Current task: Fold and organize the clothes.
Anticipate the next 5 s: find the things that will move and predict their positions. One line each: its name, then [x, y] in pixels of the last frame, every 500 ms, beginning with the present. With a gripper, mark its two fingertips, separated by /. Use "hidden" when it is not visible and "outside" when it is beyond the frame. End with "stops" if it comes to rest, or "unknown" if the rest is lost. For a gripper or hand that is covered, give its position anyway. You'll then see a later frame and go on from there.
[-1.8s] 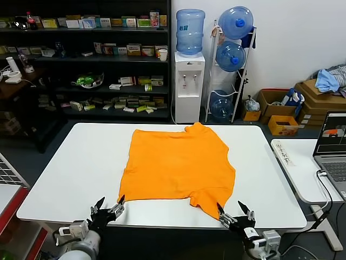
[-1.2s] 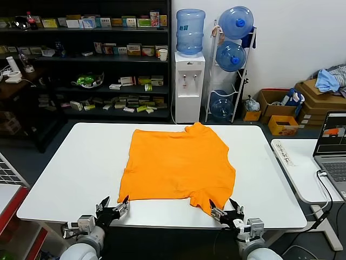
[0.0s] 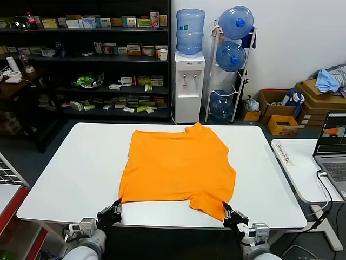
orange T-shirt: [180, 170] [183, 182] [184, 174] [183, 166] [183, 166] [183, 166] [183, 166] [183, 166] [183, 166] [182, 170] [183, 178]
robot's left gripper: [121, 196]/[122, 196] [115, 203]/[116, 203] [122, 185]/[123, 185] [125, 171]/[126, 171] [120, 162]/[130, 162] [113, 180]/[133, 179] [115, 185]/[134, 184] [119, 184]/[132, 183] [124, 183]/[127, 183] [121, 183]/[122, 183] [118, 197]/[120, 197]
robot's right gripper: [227, 203]/[225, 203] [234, 218]/[232, 218] [232, 181]/[230, 181] [227, 163]/[225, 163] [233, 162]/[220, 163] [246, 181]/[226, 181] [246, 188]/[226, 187] [240, 189]/[230, 189] [238, 190]/[236, 190] [242, 195]/[240, 195] [248, 215]/[246, 215]

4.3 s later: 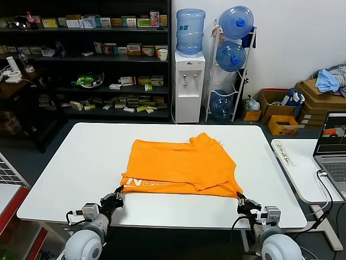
orange T-shirt: [182, 166] [183, 177] [183, 180] [182, 184] [182, 187] [182, 187] [182, 187] [182, 187] [182, 187] [181, 187] [180, 190]
robot's left gripper: [123, 183]/[124, 183] [119, 189]/[120, 189] [117, 207]/[119, 207] [101, 184]/[116, 184] [112, 152]/[130, 150] [122, 153]/[138, 152] [125, 153]/[141, 152] [127, 155]/[139, 155] [133, 155]/[135, 155] [131, 151]/[132, 151] [128, 154]/[129, 154]
robot's right gripper: [240, 192]/[238, 192] [245, 207]/[243, 207] [251, 216]/[246, 216] [260, 173]/[242, 172] [237, 145]/[219, 143] [224, 147]/[207, 146] [222, 150]/[205, 149] [217, 152]/[208, 152] [213, 151]/[212, 151] [217, 149]/[216, 149] [228, 158]/[226, 158]

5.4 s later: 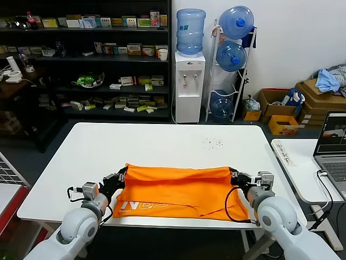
orange T-shirt: [181, 194] [182, 198] [183, 199] [183, 199] [183, 199] [182, 198] [160, 194] [111, 188] [112, 189] [124, 190] [126, 190]
robot's left gripper: [127, 164]/[129, 164] [127, 175]/[132, 176] [118, 183]/[135, 184] [116, 188]/[135, 188] [120, 191]/[130, 191] [127, 188]/[128, 188] [110, 178]/[112, 178] [49, 165]/[51, 165] [82, 173]/[84, 173] [126, 172]/[128, 172] [139, 173]/[144, 173]
robot's right gripper: [233, 168]/[231, 168] [240, 180]/[233, 180] [256, 185]/[236, 184] [262, 189]/[240, 187] [263, 190]/[241, 188] [262, 190]/[240, 187] [258, 188]/[236, 185] [253, 185]/[233, 182] [255, 188]/[234, 185] [256, 192]/[236, 188] [255, 192]/[235, 188]

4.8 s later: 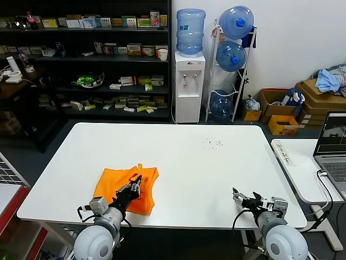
orange T-shirt: [126, 190] [126, 191] [126, 191] [126, 191] [126, 191] [129, 190] [127, 188] [102, 181] [68, 172] [86, 168] [146, 181]
robot's left gripper: [139, 174]/[141, 174] [134, 173]/[146, 172] [92, 177]/[111, 178] [86, 178]/[104, 179] [93, 182]/[107, 182] [103, 181]/[106, 181] [110, 172]/[112, 172] [86, 157]/[87, 158] [44, 149]/[46, 150] [96, 159]/[97, 159] [168, 167]/[169, 167]
robot's right gripper: [255, 192]/[235, 188] [255, 192]/[234, 187] [252, 191]/[232, 187] [254, 192]/[233, 187] [254, 192]/[234, 187] [255, 193]/[235, 188] [254, 192]/[234, 187] [250, 189]/[230, 184] [248, 187]/[229, 183] [254, 191]/[235, 186] [260, 197]/[240, 191]

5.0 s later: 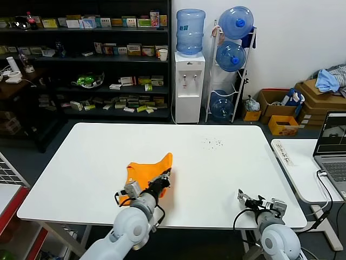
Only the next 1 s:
orange T-shirt: [146, 181] [160, 181] [168, 185]
robot's left gripper: [168, 167]/[169, 167] [184, 167]/[187, 166] [159, 157]/[173, 158]
robot's right gripper: [260, 197]/[240, 191] [260, 191]/[240, 186] [261, 160]/[240, 160]

